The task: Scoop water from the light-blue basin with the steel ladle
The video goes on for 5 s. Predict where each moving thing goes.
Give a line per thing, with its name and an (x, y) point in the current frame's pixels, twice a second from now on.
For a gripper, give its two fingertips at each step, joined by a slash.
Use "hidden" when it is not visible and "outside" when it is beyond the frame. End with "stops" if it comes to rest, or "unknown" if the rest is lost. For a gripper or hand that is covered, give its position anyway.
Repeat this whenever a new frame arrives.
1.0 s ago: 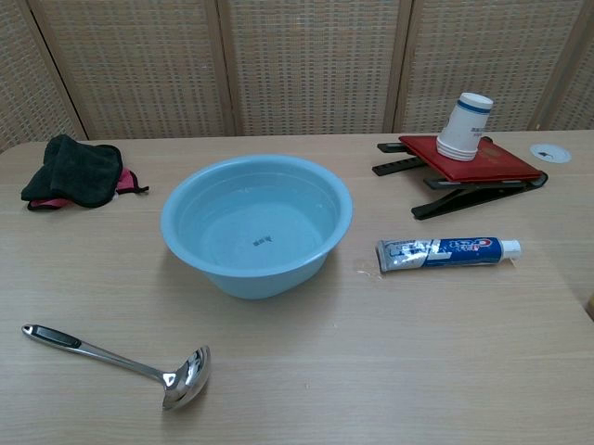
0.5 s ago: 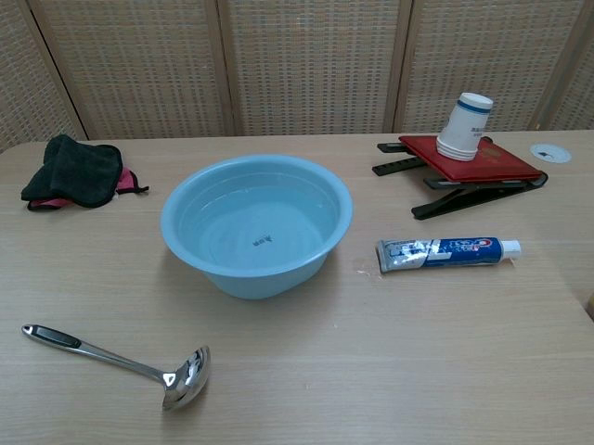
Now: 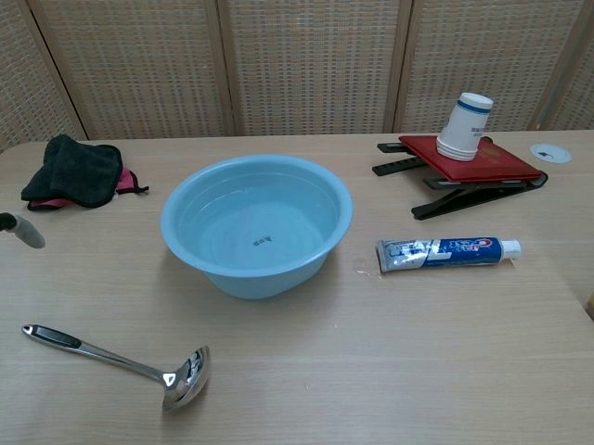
steel ladle: (128, 366) (128, 366) (128, 366) (129, 369) (132, 378) (129, 371) (133, 332) (156, 271) (195, 196) (227, 199) (240, 217)
robot gripper: (42, 247)/(0, 301) (66, 299)/(30, 334) (75, 330)/(53, 347) (84, 336)/(67, 350) (88, 338)/(75, 348) (79, 322)/(68, 330) (78, 280)/(66, 289) (97, 221)/(86, 231) (135, 152)/(125, 160) (171, 156)/(162, 162) (190, 173)/(181, 178)

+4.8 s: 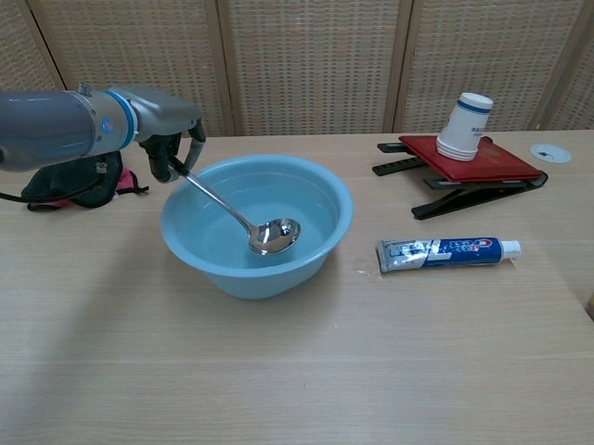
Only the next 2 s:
steel ladle: (238, 213) (244, 222) (250, 223) (248, 189) (246, 161)
robot gripper: (186, 170)/(177, 175) (196, 177)/(187, 182) (204, 177)/(195, 182) (202, 145)/(193, 149) (200, 119)/(191, 123)

